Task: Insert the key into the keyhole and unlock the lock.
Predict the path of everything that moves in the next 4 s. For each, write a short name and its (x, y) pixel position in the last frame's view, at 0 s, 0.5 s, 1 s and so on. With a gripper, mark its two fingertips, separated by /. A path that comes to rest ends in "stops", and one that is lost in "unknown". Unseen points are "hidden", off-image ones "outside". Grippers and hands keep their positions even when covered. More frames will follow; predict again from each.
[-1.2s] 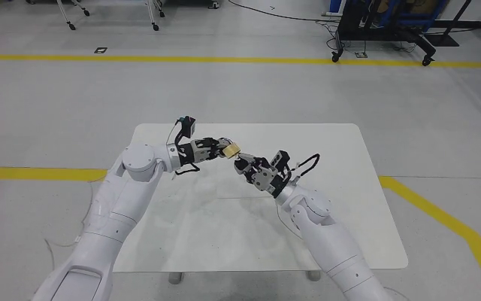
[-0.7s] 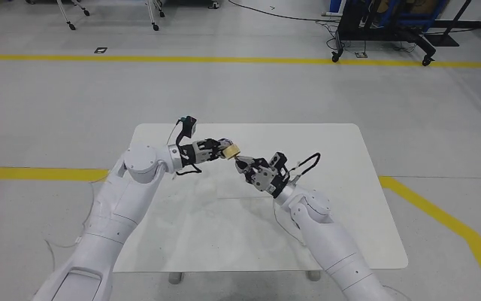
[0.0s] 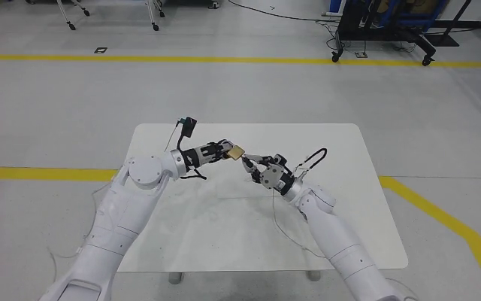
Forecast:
brass padlock: (234, 150) (235, 154) (237, 160) (242, 172) stops
small silver key: (243, 158) (243, 163) (244, 169) (246, 181) stops
robot's left gripper: (233, 145)/(233, 145) (233, 147)/(233, 146) (235, 158)/(235, 158) (243, 165)/(244, 165) (238, 168)/(255, 163) (216, 153)/(244, 144) (186, 135)/(218, 132) stops
robot's right gripper: (244, 154)/(242, 157) (305, 137)/(275, 160) (305, 137)/(274, 161) (305, 137)/(274, 161) (305, 137)/(274, 161) (312, 134)/(282, 154) (372, 140)/(335, 133) stops

